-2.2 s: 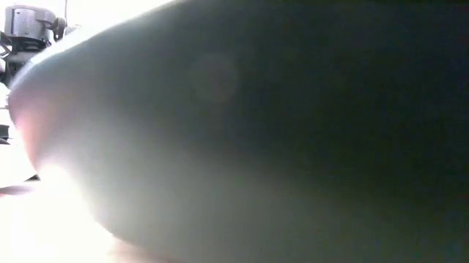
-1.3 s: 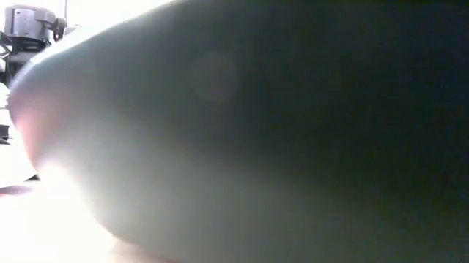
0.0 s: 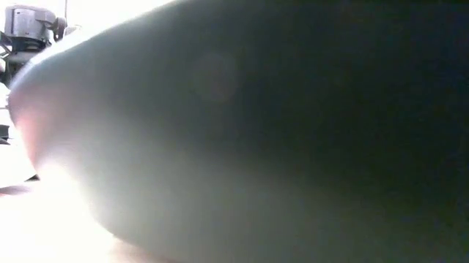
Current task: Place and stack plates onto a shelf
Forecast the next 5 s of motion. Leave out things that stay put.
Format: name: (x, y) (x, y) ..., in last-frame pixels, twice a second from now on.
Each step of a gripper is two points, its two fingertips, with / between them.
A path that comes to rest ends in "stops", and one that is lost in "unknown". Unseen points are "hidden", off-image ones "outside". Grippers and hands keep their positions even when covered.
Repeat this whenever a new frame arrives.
left gripper: (35, 131)/(28, 131) (35, 130)/(28, 130) (69, 113)/(53, 117) (134, 61)/(117, 69) (110, 74)/(114, 73) (64, 107)/(76, 106) outside outside outside outside outside

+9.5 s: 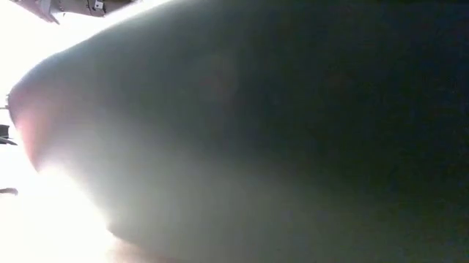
green plate: (271, 131) (271, 131) (271, 131) (271, 131) (271, 131) (271, 131) (271, 131) (271, 131) (280, 124) (282, 108) (272, 73)
left gripper: (209, 22)/(205, 29) (210, 22)/(207, 29) (211, 22)/(207, 29) (211, 22)/(207, 29) (210, 22)/(207, 29) (210, 19)/(206, 26) (190, 27)/(179, 37) (182, 50)/(165, 61) (186, 78)/(173, 80) (230, 87)/(219, 84) (253, 69)/(244, 65)

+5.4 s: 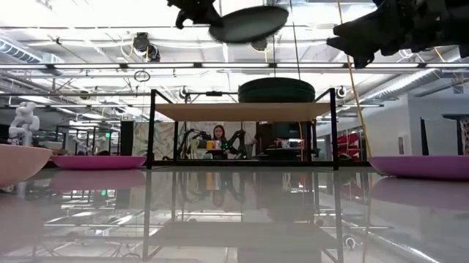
green plate: (248, 25) (270, 60) (274, 85) stops
purple plate: (428, 167) (428, 167) (428, 167) (428, 167) (428, 167) (428, 167) (428, 167) (428, 167) (428, 167) (421, 163) (393, 154)
left gripper: (223, 26)/(218, 23) (245, 66)/(241, 62) (250, 80)/(247, 78) (243, 69)/(255, 64) outside (195, 6)/(192, 7) (194, 11)/(191, 24) stops
right gripper: (326, 42)/(333, 30) (326, 42)/(333, 30) (326, 42)/(333, 30) (326, 45)/(334, 33) (328, 55)/(334, 44) (326, 53)/(330, 45) (338, 104)/(338, 90) (360, 124)/(358, 116) (382, 142)/(378, 139) (396, 170)/(392, 157) (390, 146)/(387, 140)

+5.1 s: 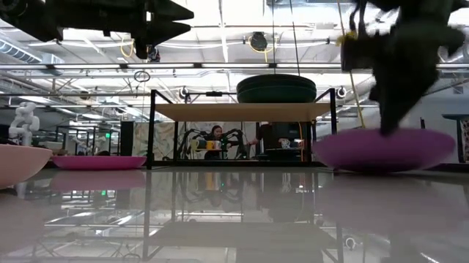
purple plate: (384, 150) (303, 81) (222, 12) (214, 51) (207, 91) (207, 94) (204, 97) stops
left gripper: (194, 15)/(191, 27) (176, 30)/(173, 40) (158, 45)/(155, 53) (154, 43)/(150, 52) (149, 41)/(145, 50) (149, 41)/(145, 50) (149, 41)/(145, 51) (148, 51)/(144, 61) (148, 85)/(142, 90) (128, 124)/(126, 126) (107, 155)/(109, 156)
right gripper: (386, 135)/(384, 131) outside outside outside (205, 83)/(210, 80) (206, 88)/(208, 85) (208, 69)/(207, 66) outside outside outside outside

